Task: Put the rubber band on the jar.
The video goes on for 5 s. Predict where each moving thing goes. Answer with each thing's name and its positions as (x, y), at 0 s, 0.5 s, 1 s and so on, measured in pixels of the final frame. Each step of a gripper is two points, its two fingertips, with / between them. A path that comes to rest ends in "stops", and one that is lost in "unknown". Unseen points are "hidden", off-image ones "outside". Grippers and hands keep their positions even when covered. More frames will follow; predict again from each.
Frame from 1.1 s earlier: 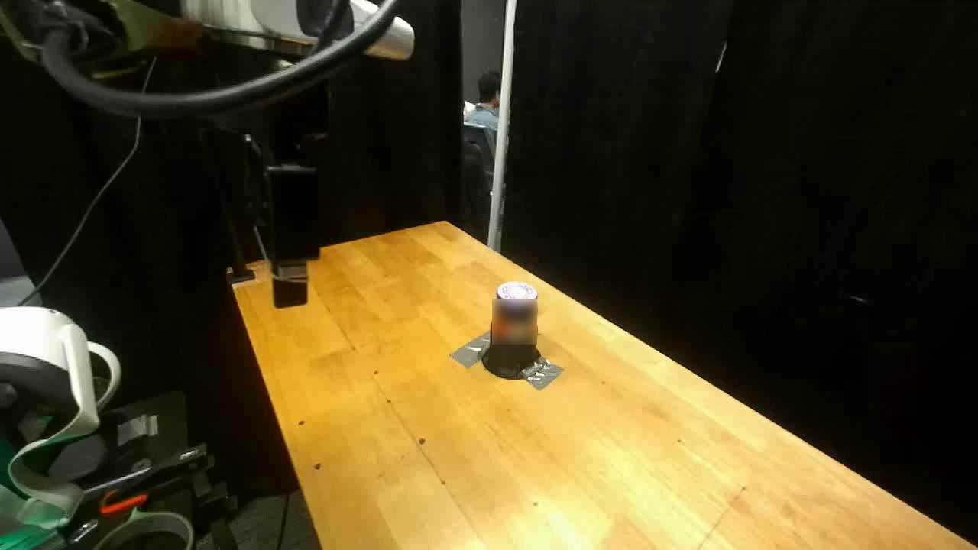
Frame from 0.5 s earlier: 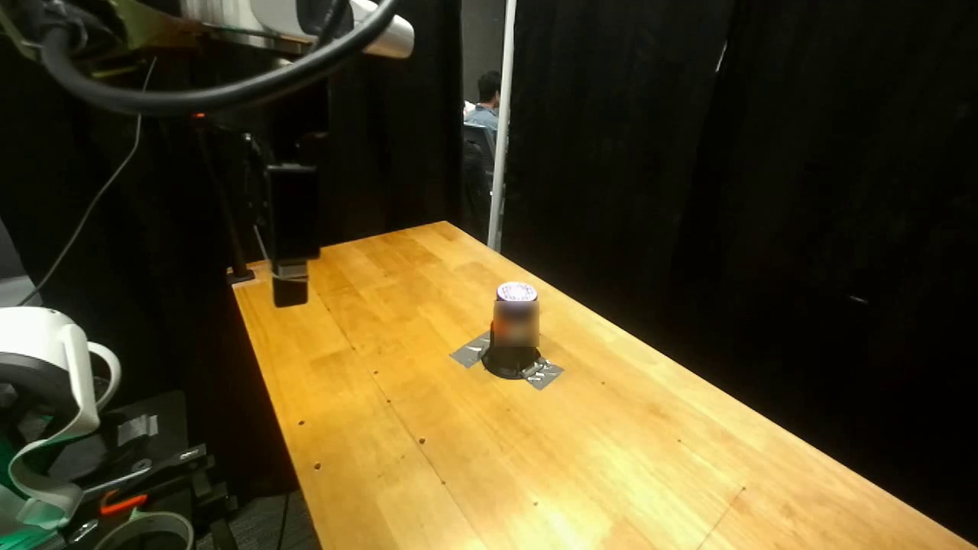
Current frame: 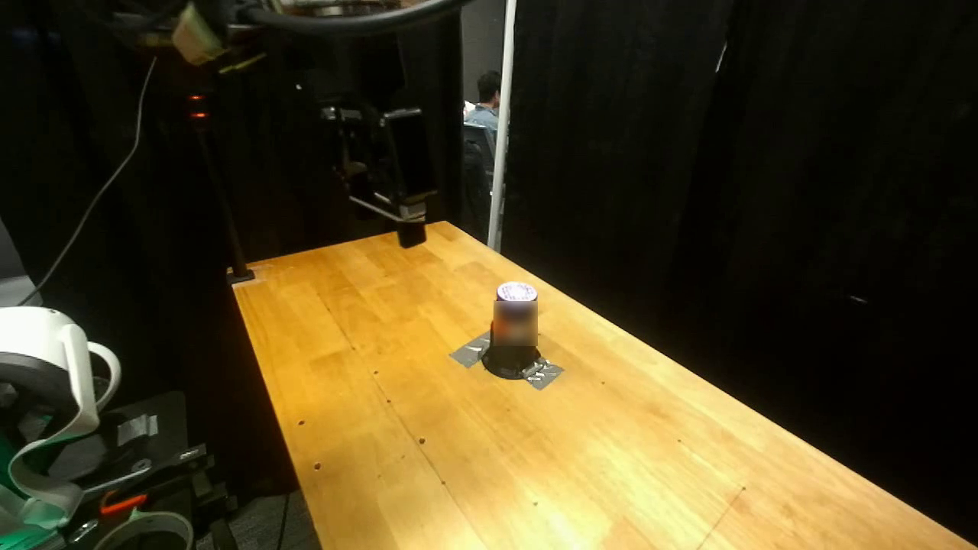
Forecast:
thin beige rubber band: (384, 209) (475, 214) (525, 240) (539, 266) (538, 276) (532, 284) (526, 292) (521, 298) (515, 298) (514, 305) (505, 317)
gripper: (412, 246)/(370, 222) (515, 247)/(460, 226) (552, 269)/(500, 248) (563, 294)/(518, 272) (557, 299)/(516, 276) (552, 307)/(512, 284) (547, 318)/(509, 294) (535, 322)/(497, 297) (530, 326)/(492, 300) (530, 330)/(491, 304) (507, 342)/(474, 318)

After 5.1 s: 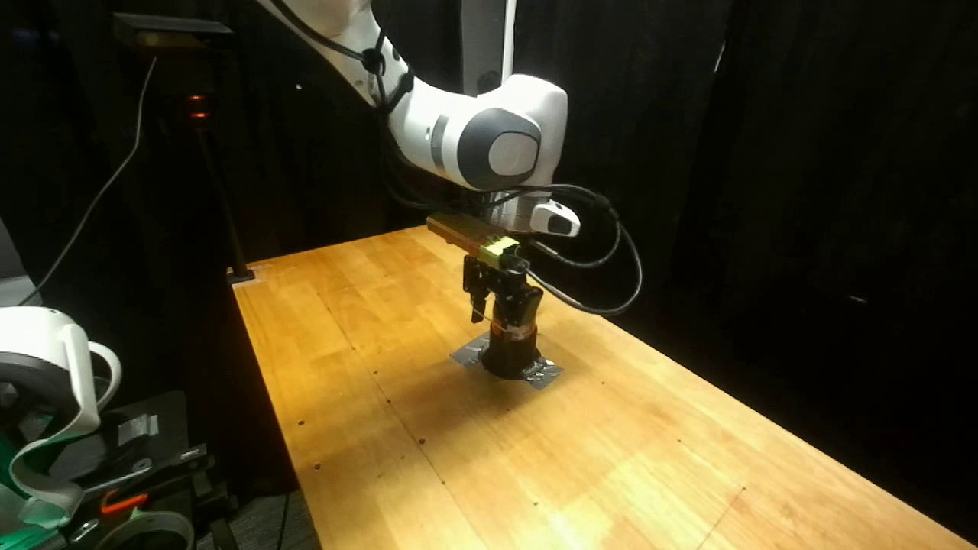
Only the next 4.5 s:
gripper: (504, 341)/(477, 322) (487, 341)/(482, 337) (490, 346)/(484, 342) (491, 361)/(486, 357) (481, 326)/(475, 324) (472, 329)/(465, 326) (498, 302)/(492, 301) (480, 343)/(473, 340) (450, 373)/(445, 369) (387, 428)/(379, 420)

